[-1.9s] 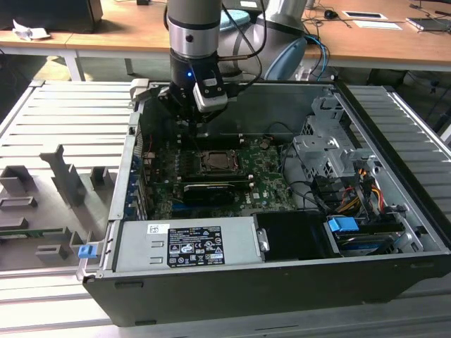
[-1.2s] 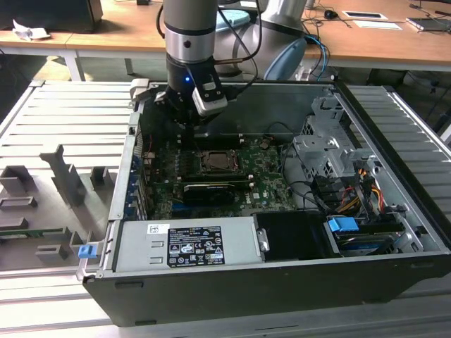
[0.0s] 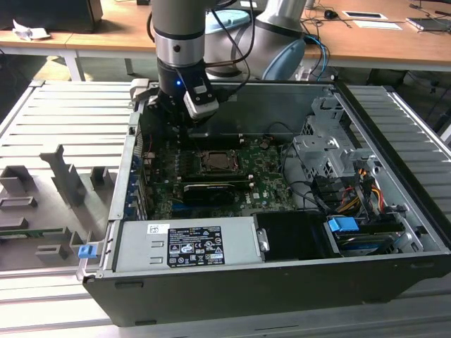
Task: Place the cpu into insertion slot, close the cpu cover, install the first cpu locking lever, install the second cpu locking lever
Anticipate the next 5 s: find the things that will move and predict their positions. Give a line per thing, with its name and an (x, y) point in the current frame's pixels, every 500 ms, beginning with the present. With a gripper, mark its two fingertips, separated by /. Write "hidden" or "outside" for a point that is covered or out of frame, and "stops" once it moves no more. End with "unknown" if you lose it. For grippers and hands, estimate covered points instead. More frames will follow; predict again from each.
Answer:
first metal CPU locking lever: (196, 144) (196, 144) (196, 144) (196, 144) (197, 144) (198, 143) (203, 143) (213, 144) stops
gripper: (184, 142)/(183, 142) (181, 140)/(181, 140) (185, 138)/(184, 138) (186, 138)/(186, 138) (188, 138)/(188, 138) (191, 138)/(191, 138) (196, 139)/(196, 139) (200, 139)/(200, 139) (206, 140)/(206, 140) stops

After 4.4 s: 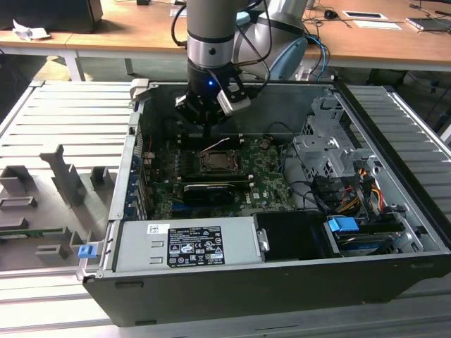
gripper: (206, 139)/(206, 139) (206, 138)/(206, 138) (209, 141)/(209, 141) (210, 144)/(209, 144) (210, 144)/(210, 144) (211, 144)/(211, 144) (212, 143)/(212, 143) (217, 144)/(217, 144) (219, 146)/(219, 146) (221, 147)/(221, 147) (223, 148)/(223, 148)

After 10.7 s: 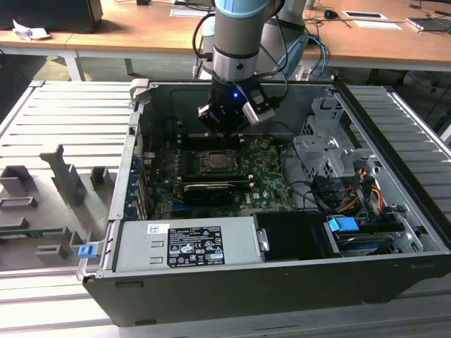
gripper: (225, 145)/(225, 145) (226, 136)/(226, 136) (227, 144)/(227, 144) (228, 153)/(228, 153) (229, 156)/(229, 156) (227, 160)/(227, 160) (225, 164)/(225, 164) (219, 167)/(219, 167) (215, 169)/(215, 169) (215, 169)/(215, 169) (211, 169)/(210, 169)

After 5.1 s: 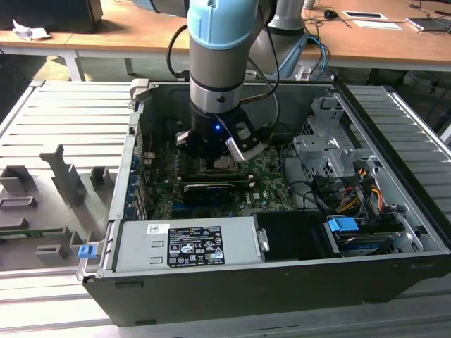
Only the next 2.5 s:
gripper: (210, 169)/(210, 169) (206, 171)/(206, 171) (205, 174)/(205, 174) (201, 175)/(201, 175) stops

